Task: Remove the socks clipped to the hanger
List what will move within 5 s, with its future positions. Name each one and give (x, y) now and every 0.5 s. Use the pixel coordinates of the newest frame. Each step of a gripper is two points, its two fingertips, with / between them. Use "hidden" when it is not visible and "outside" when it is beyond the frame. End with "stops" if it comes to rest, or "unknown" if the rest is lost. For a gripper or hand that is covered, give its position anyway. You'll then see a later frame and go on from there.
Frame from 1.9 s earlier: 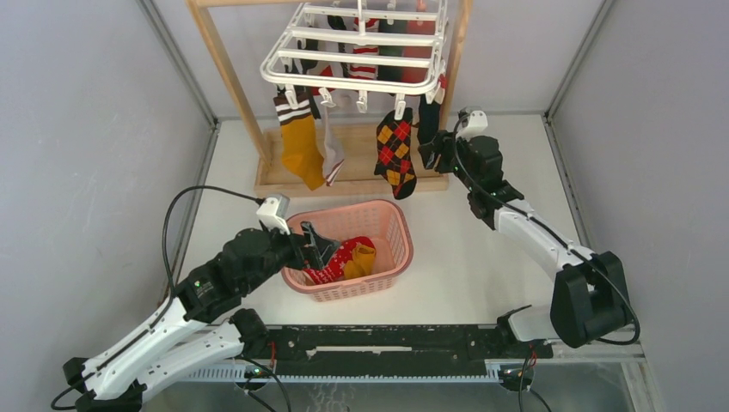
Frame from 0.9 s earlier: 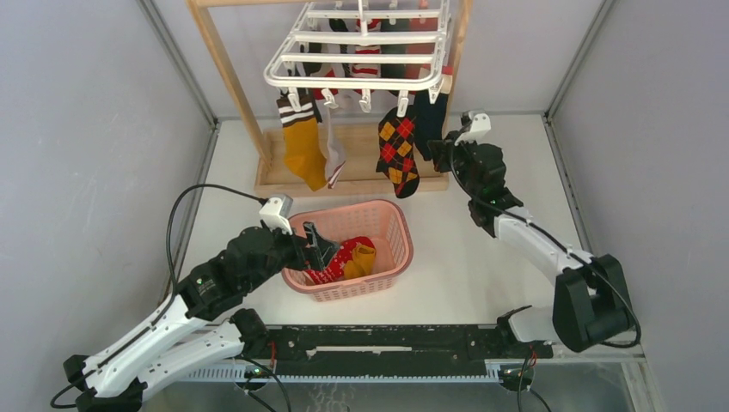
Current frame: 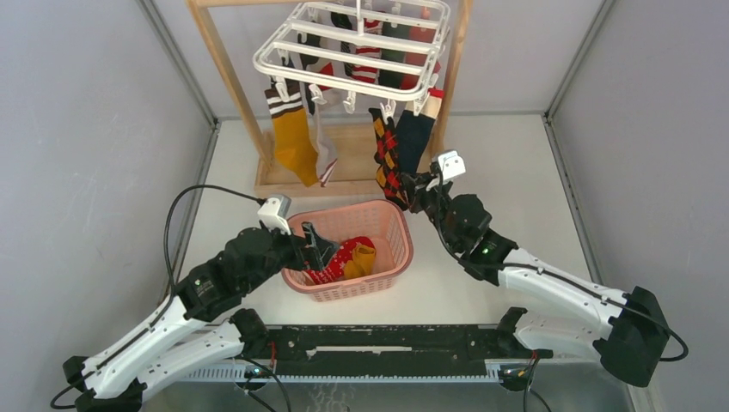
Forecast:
navy sock with red cuff: (417, 138) (399, 145) (377, 141) (355, 141) (346, 146) (360, 155) (378, 160) (380, 161) (376, 161) (369, 160) (357, 157)
plain red sock: (419, 59) (429, 92) (429, 100) (417, 111) (418, 118) stops
red Santa sock: (366, 52) (384, 48) (381, 52) (386, 54) (388, 60) stops
robot's left gripper: (309, 240)/(338, 244) (309, 240)/(337, 244) (308, 239)/(336, 243) (306, 239)/(334, 243) (303, 238)/(331, 242) (306, 238)/(334, 242) (330, 225)/(356, 230) (354, 215)/(380, 227) (358, 211)/(378, 221) (363, 209)/(365, 210) (340, 195)/(343, 196)
robot's right gripper: (403, 173)/(403, 173) (386, 185)/(386, 185) (352, 182)/(352, 182) (323, 183)/(323, 183) (310, 197)/(310, 197) (341, 203)/(341, 203) (371, 196)/(371, 195) (367, 205)/(367, 205) (362, 211)/(362, 211) (364, 212)/(371, 207) (396, 191)/(411, 186)

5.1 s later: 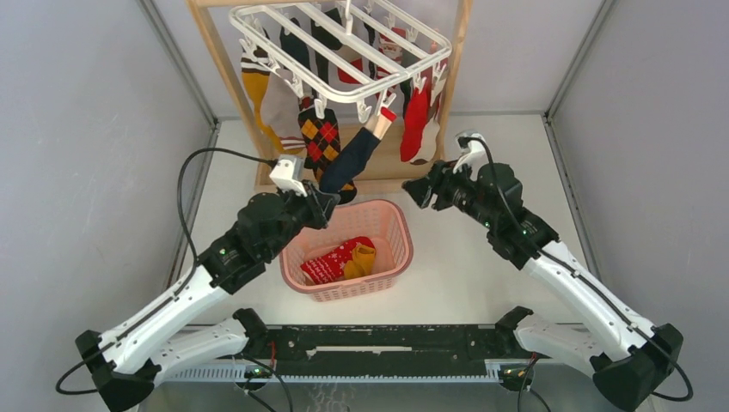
navy sock with red cuff: (353, 156) (342, 158) (322, 161) (366, 142) (370, 137) (376, 140) (361, 147) (373, 141) (347, 144) (311, 138) (310, 135)
plain red sock: (416, 121) (412, 121) (406, 126) (409, 127) (409, 124) (407, 121) (413, 128) (405, 136) (383, 148) (353, 157) (347, 161)
red Santa sock: (390, 65) (390, 63) (400, 62) (414, 65) (419, 66) (417, 66) (417, 66) (426, 76) (444, 107) (430, 123) (426, 124)
robot's left gripper: (335, 194)/(338, 195) (319, 203)/(322, 203) (290, 206)/(293, 205) (272, 205)/(276, 204) (269, 205)/(273, 203) (274, 204)/(277, 202) (274, 204)/(278, 202) (274, 206)/(288, 202) (294, 215)/(310, 214) (312, 208)/(333, 212) (326, 200)/(347, 209)
robot's right gripper: (404, 184)/(420, 180) (413, 154)/(427, 154) (411, 141)/(424, 141) (411, 137)/(424, 135) (407, 137)/(426, 132) (396, 132)/(416, 123) (398, 128)/(404, 124) (389, 140)/(390, 140) (373, 160)/(374, 159) (337, 168)/(337, 168) (329, 173)/(329, 173)

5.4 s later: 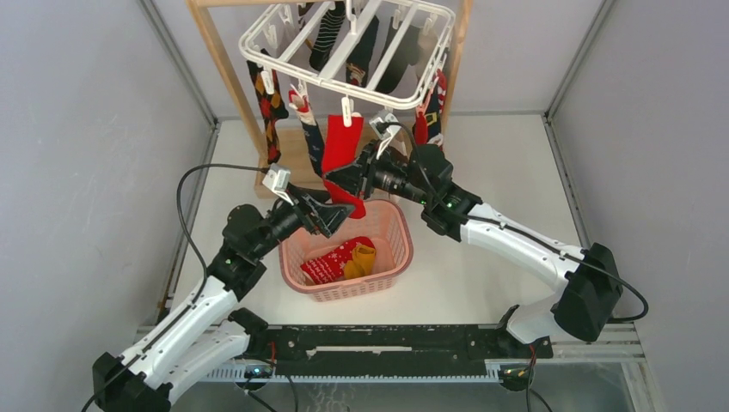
plain red sock: (343, 163) (343, 163) (345, 160) (341, 156) (335, 152) (330, 144) (314, 138) stops
robot's left gripper: (333, 193)/(353, 205) (348, 197)/(348, 197) (347, 200)/(347, 200) (338, 194)/(338, 194) (331, 186)/(332, 186) (319, 171)/(320, 171) (304, 161)/(304, 161) (301, 154)/(301, 154) stops
robot's right gripper: (325, 175)/(325, 175) (324, 176)/(324, 176) (323, 179)/(329, 174) (337, 180)/(350, 170) (350, 163)/(363, 152) (353, 144)/(366, 135) (342, 129)/(355, 121) (337, 112)/(351, 106) (343, 106)/(358, 101) (345, 102)/(361, 95) (340, 101)/(355, 95)

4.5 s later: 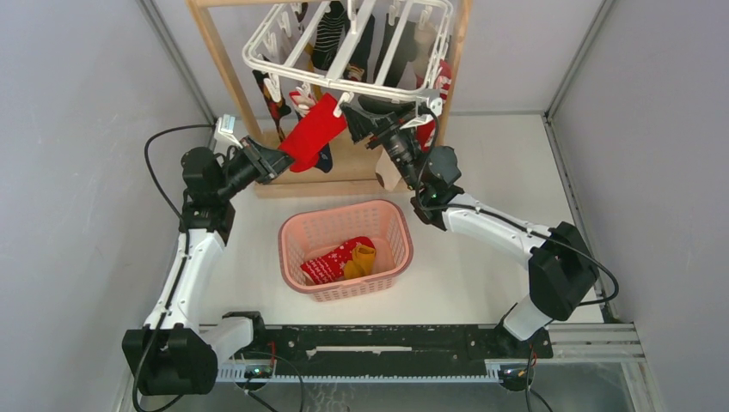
navy sock with red cuff: (313, 130) (316, 129) (313, 132) (317, 134) (321, 137) (324, 137) (326, 137) (325, 138) (331, 141) stops
plain red sock: (313, 133) (312, 133) (313, 133) (303, 150) (309, 164) (317, 174) (326, 187) (333, 219) (340, 243) (351, 259) (352, 261)
red Santa sock: (428, 118) (428, 117) (428, 118) (428, 118) (428, 118) (431, 117) (434, 118) (437, 127) stops
robot's left gripper: (298, 154)/(298, 154) (298, 154)/(299, 154) (299, 154)/(299, 154) (299, 154)/(299, 154) (298, 154)/(298, 154) (307, 160)/(307, 160) (323, 177)/(323, 177) (331, 213)/(332, 213) (332, 236)/(341, 236) (322, 237)/(348, 236) (319, 236)/(345, 237)
robot's right gripper: (345, 102)/(361, 95) (340, 101)/(355, 95) (342, 98)/(355, 93) (350, 94)/(351, 93) (351, 93)/(351, 93) (349, 104)/(359, 101) (369, 135)/(381, 132) (395, 188)/(408, 186) (396, 226)/(409, 224) (408, 232)/(422, 231) (418, 231)/(433, 230)

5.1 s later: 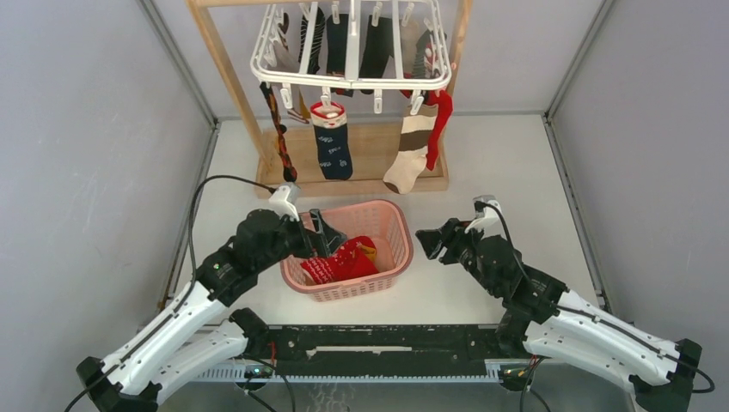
navy sock with red cuff: (331, 141) (339, 141) (336, 140) (337, 141) (333, 140) (333, 141) (338, 142) (335, 141) (323, 138) (311, 129) (293, 117)
red Santa sock: (439, 125) (445, 121) (443, 122) (442, 123) (440, 123) (443, 121) (449, 119) (446, 126) (428, 141) (394, 154) (366, 163)
robot's right gripper: (419, 232)/(435, 231) (427, 227)/(455, 230) (446, 187)/(473, 194) (449, 164)/(472, 168) (438, 131)/(456, 130) (430, 121)/(440, 120) (440, 119)/(440, 119) (445, 123)/(446, 123) (422, 142)/(422, 142) (383, 158)/(383, 158) (348, 165)/(348, 165)

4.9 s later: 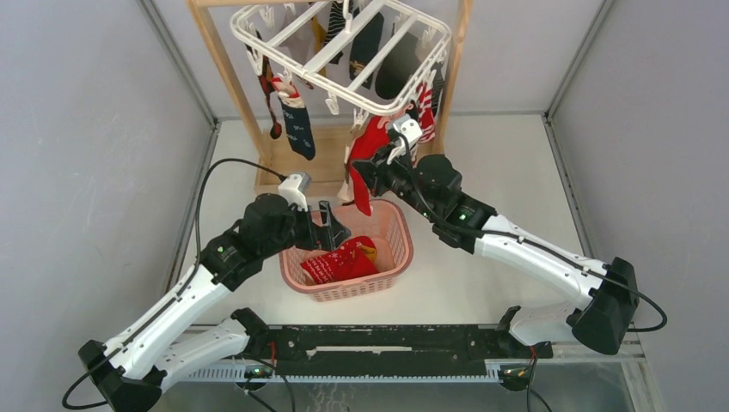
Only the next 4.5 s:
navy sock with red cuff: (295, 118) (289, 115) (286, 108) (285, 107) stops
red Santa sock: (368, 160) (360, 167) stops
robot's left gripper: (321, 228)/(349, 232) (333, 219)/(359, 223) (346, 207)/(371, 213) (352, 201)/(375, 207) (367, 205)/(371, 207) (369, 206)/(369, 206) (369, 207)/(369, 207) (368, 205)/(368, 205) stops
robot's right gripper: (354, 162)/(354, 162) (346, 171)/(346, 171) (342, 177)/(342, 177) (341, 177)/(341, 177) (343, 179)/(343, 179) (342, 180)/(351, 174) (352, 174)/(374, 166) (373, 156)/(398, 150) (365, 132)/(388, 129) (353, 123)/(375, 121)

